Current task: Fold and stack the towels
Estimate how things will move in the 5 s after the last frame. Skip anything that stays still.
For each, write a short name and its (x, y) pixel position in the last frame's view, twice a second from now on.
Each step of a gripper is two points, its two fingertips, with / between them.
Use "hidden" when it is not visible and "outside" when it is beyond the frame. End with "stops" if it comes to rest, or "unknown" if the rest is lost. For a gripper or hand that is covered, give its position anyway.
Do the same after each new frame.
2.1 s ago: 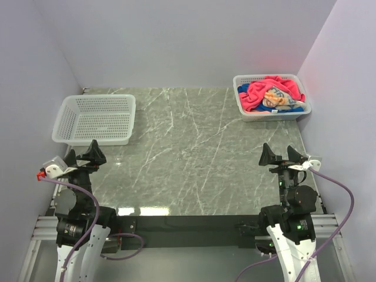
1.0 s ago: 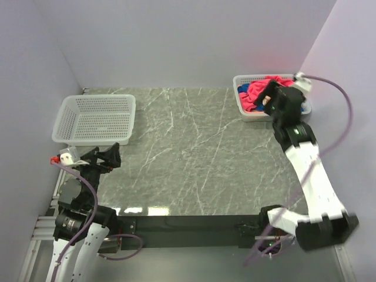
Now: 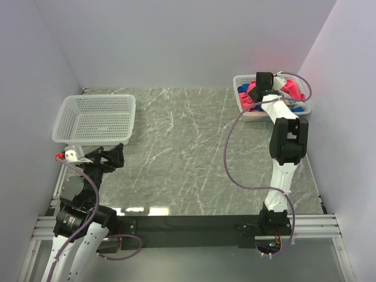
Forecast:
pink towel: (268, 92) (268, 90) (267, 58) (208, 59) (191, 165) (195, 176) stops
robot's left gripper: (103, 147)/(121, 143) (103, 147)/(121, 143) (105, 146)/(123, 142) (115, 144)/(134, 139) (129, 139)/(146, 134) (144, 148)/(158, 142) (153, 143)/(165, 134) (154, 145)/(166, 137) (157, 143)/(168, 135) (162, 140)/(167, 137) (161, 128)/(161, 128)
robot's right gripper: (253, 95)/(258, 100) (262, 83)/(262, 83) (269, 29)/(269, 29) (229, 15)/(229, 15) (195, 161)/(199, 159) (201, 156)/(214, 153) (178, 127)/(195, 128) (175, 126)/(187, 128) (186, 134)/(186, 134) (186, 132)/(186, 132) (199, 122)/(199, 122)

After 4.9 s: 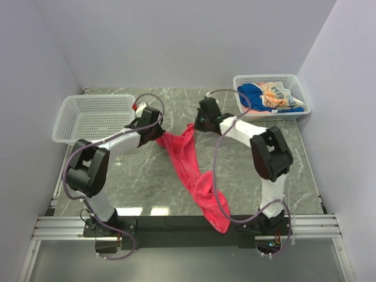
robot's left gripper: (162, 132)/(162, 132) (156, 137)/(156, 137) (154, 165)/(154, 165) (145, 161)/(158, 156) stops
robot's right gripper: (194, 127)/(194, 127) (219, 134)/(219, 134) (224, 154)/(226, 154) (214, 146)/(222, 147) (205, 149)/(212, 149) (206, 150)/(208, 150) (205, 152)/(209, 152) (202, 150)/(207, 148) (203, 147)/(210, 145) (203, 148)/(207, 146) (202, 149)/(207, 148)

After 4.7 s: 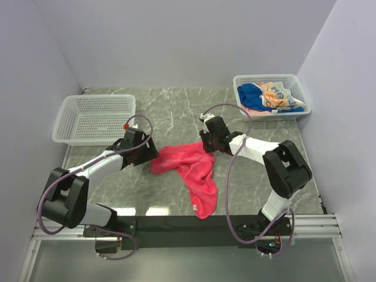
pink towel: (193, 171) (193, 171) (193, 171) (193, 171) (193, 171) (191, 169) (183, 156) (173, 138) (176, 145) (178, 152) (178, 152)
robot's left gripper: (146, 160)/(159, 155) (145, 161)/(159, 156) (148, 157)/(159, 153) (152, 158)/(160, 154) (155, 156)/(156, 156) (152, 154)/(153, 154) (151, 124)/(152, 124) (157, 125)/(157, 125) (161, 163)/(168, 160) (163, 162)/(173, 159) (166, 161)/(177, 160)
robot's right gripper: (204, 148)/(207, 147) (205, 149)/(205, 149) (206, 143)/(206, 143) (205, 146)/(205, 146) (204, 146)/(204, 146) (206, 144)/(206, 144) (214, 119)/(214, 119) (217, 110)/(217, 110) (215, 148)/(215, 148) stops

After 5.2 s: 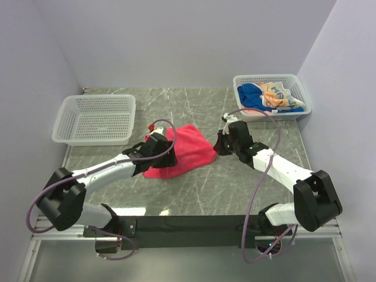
pink towel: (178, 152) (178, 152) (179, 152) (182, 134) (185, 116) (189, 103) (192, 118) (198, 120) (192, 133) (193, 123) (193, 131)
robot's left gripper: (165, 163)/(177, 162) (165, 164)/(174, 164) (165, 159)/(167, 158) (162, 152)/(162, 152) (150, 75)/(150, 75) (137, 47)/(137, 47) (125, 64)/(125, 64) (149, 36)/(149, 36) (162, 75)/(162, 75) (162, 64)/(162, 64) (161, 78)/(161, 78)
robot's right gripper: (214, 148)/(214, 148) (215, 149)/(215, 149) (215, 151)/(215, 151) (217, 146)/(217, 146) (229, 78)/(229, 78) (253, 54)/(253, 54) (272, 73)/(272, 73) (251, 40)/(251, 40) (221, 75)/(221, 75) (226, 67)/(226, 67) (228, 84)/(228, 84)

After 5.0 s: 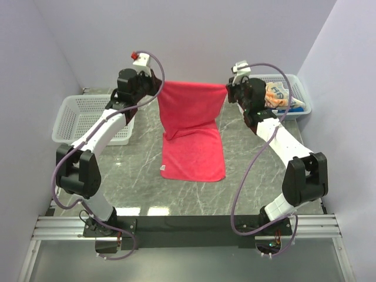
pink towel: (193, 132) (193, 129) (193, 125) (193, 137) (193, 148) (193, 152) (193, 154) (193, 154) (192, 155) stops
robot's left gripper: (161, 81)/(161, 81) (164, 70)/(164, 70) (163, 67)/(163, 67) (162, 82)/(162, 82) (163, 128)/(163, 128) (164, 153)/(164, 153) (164, 168)/(164, 168) (164, 170)/(164, 170) (162, 162)/(162, 162) (162, 174)/(163, 174) (150, 174)/(163, 169)
robot's right gripper: (227, 86)/(227, 86) (230, 73)/(230, 73) (224, 68)/(224, 68) (225, 82)/(225, 82) (227, 132)/(227, 132) (229, 152)/(229, 152) (226, 168)/(226, 168) (226, 170)/(226, 170) (227, 164)/(227, 164) (226, 177)/(226, 177) (225, 175)/(232, 177)

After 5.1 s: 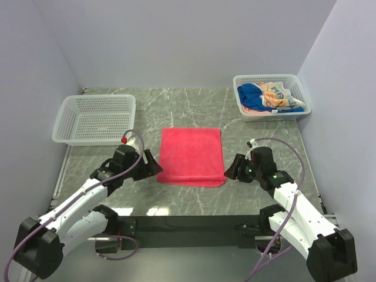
robot's left gripper: (150, 173)/(162, 169) (155, 163)/(170, 160) (149, 157)/(165, 156) (147, 162)/(163, 160) (159, 167)/(171, 165) (163, 177)/(173, 175) (161, 179)/(171, 177) (161, 179)/(170, 177) (159, 190)/(167, 189) (163, 141)/(172, 138) (164, 135)/(169, 133)
robot's right gripper: (224, 174)/(232, 176) (201, 170)/(213, 166) (190, 184)/(200, 177) (192, 193)/(198, 188) (204, 169)/(211, 167) (215, 183)/(220, 183) (217, 185)/(223, 186) (216, 181)/(221, 182) (218, 187)/(222, 187) (216, 135)/(221, 136) (211, 133)/(214, 135)

